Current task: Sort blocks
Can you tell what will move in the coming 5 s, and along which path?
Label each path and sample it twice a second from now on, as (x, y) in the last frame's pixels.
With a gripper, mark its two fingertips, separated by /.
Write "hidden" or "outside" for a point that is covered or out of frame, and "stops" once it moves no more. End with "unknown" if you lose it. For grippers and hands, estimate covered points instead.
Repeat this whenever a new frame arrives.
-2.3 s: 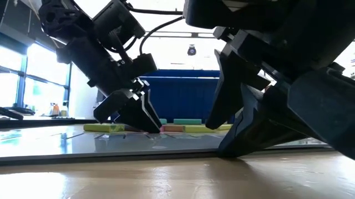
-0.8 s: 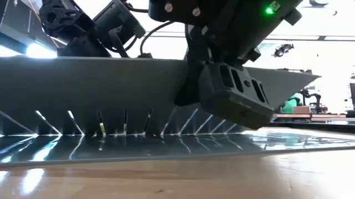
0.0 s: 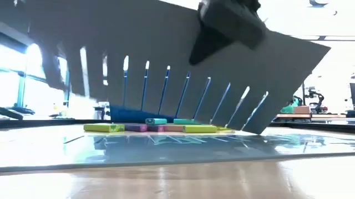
grey slotted divider: (169, 58) (197, 43) (196, 36) hidden hidden hidden hidden hidden hidden hidden hidden
robot's left gripper: (138, 23)/(138, 22) outside (104, 3)/outside outside outside outside outside outside outside outside outside
robot's right gripper: (191, 74)/(191, 74) (201, 39)/(201, 39) (190, 36)/(190, 36) outside outside outside outside outside outside outside outside

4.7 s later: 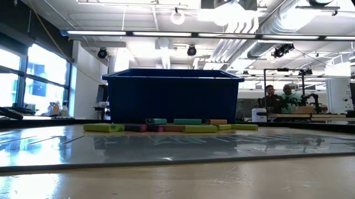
grey slotted divider: hidden hidden hidden hidden hidden hidden hidden (125, 1) (131, 4) (132, 10) (133, 15)

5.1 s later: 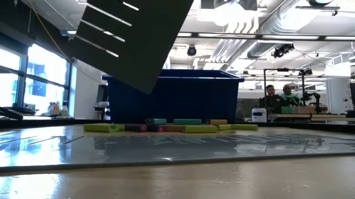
grey slotted divider: (133, 17) (122, 24) (115, 29) (114, 29) (114, 29) (134, 34) (151, 37) (173, 44) (208, 58) (202, 51) (199, 45)
lime green block: (104, 128) (104, 128) (104, 128) (104, 128) (104, 128) (104, 128) (104, 128) (108, 127) (123, 126) stops
lime green block: (200, 129) (200, 129) (200, 129) (200, 129) (200, 129) (200, 129) (200, 129) (208, 129) (241, 129) stops
purple block: (135, 128) (135, 128) (135, 128) (135, 128) (135, 128) (135, 128) (135, 128) (141, 127) (166, 126) (166, 126) (162, 126)
magenta block: (156, 128) (156, 128) (156, 128) (156, 128) (156, 128) (156, 128) (156, 128) (164, 128) (199, 128) (204, 128) (211, 129)
orange block: (174, 128) (174, 128) (174, 128) (174, 128) (174, 128) (174, 128) (174, 128) (191, 129) (271, 130) (306, 130) (306, 130)
light blue block: (156, 122) (156, 122) (156, 122) (156, 122) (156, 122) (156, 122) (156, 122) (156, 122) hidden (184, 127) (192, 128)
teal block: (187, 122) (187, 122) (187, 122) (187, 122) (187, 122) (187, 122) (187, 122) (190, 122) (199, 122) stops
robot's left gripper: outside (113, 13)/(113, 13) (106, 22)/(106, 22) (105, 19)/(105, 19) (106, 16)/(105, 15) (109, 19)/(101, 14) (101, 9)/(93, 3) (94, 5)/outside (93, 3)/outside (94, 4)/outside (99, 11)/(92, 1)
robot's right gripper: outside outside outside outside outside outside outside (225, 12)/(225, 12) (230, 40)/(230, 40) (235, 13)/(235, 13) outside

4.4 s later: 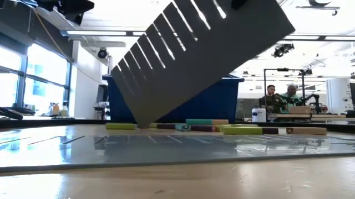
grey slotted divider: (202, 53) (200, 46) (197, 40) (186, 49) (172, 63) (158, 76) (154, 75) (151, 69) (150, 64) (152, 63) (154, 63)
lime green block: (120, 126) (120, 126) (120, 126) (109, 126) (96, 126) (82, 126) stops
purple block: (166, 126) (163, 126) (159, 126) hidden hidden hidden hidden hidden (122, 125) stops
magenta block: (203, 128) (210, 128) (216, 129) hidden hidden hidden hidden hidden (217, 129) stops
light blue block: (183, 127) (190, 128) (198, 128) hidden hidden hidden hidden hidden (200, 128) stops
robot's left gripper: (94, 3)/outside (97, 8)/outside (115, 19)/(112, 6) (120, 41)/(122, 24) (120, 40)/(115, 19) (122, 23)/(109, 17) (125, 57)/(110, 59) (112, 74)/(112, 74) (118, 68)/(118, 68) (120, 66)/(120, 66) (122, 65)/(122, 65)
robot's right gripper: (234, 21)/(234, 21) outside (212, 3)/(212, 3) (183, 35)/(183, 35) (182, 74)/(183, 74) (187, 84)/(187, 84) (186, 90)/(186, 90) (183, 84)/(183, 84) (179, 25)/(188, 29) outside/(149, 4) (120, 28)/(130, 34)

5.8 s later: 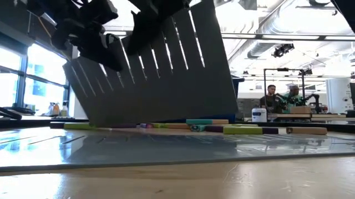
grey slotted divider: (153, 75) (150, 79) (149, 80) (148, 78) (149, 61) (160, 27) (172, 47) (178, 61) (179, 61) (180, 61) (178, 66)
robot's left gripper: (122, 65)/(122, 65) (126, 60)/(125, 60) (132, 48)/(128, 47) (124, 35)/(120, 35) outside outside outside (107, 19)/(105, 16) (117, 25)/(118, 24) (140, 44)/(143, 43) (145, 54)/(150, 55)
robot's right gripper: (130, 65)/(134, 67) (133, 68)/(133, 68) (132, 67)/(132, 67) (132, 68)/(132, 68) (133, 50)/(133, 50) (156, 15)/(156, 15) (176, 29)/(176, 29) (182, 44)/(182, 44) (181, 40)/(181, 40) (183, 40)/(183, 40) (181, 49)/(181, 49)

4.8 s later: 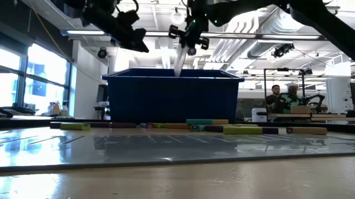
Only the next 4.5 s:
grey slotted divider: (179, 66) (176, 64) (175, 62) stops
robot's left gripper: (144, 51)/(148, 51) (146, 64)/(150, 66) (148, 77)/(152, 78) (149, 81)/(152, 83) (149, 71)/(150, 72) (147, 75)/(147, 75) (147, 83)/(146, 84) (143, 92)/(142, 93) stops

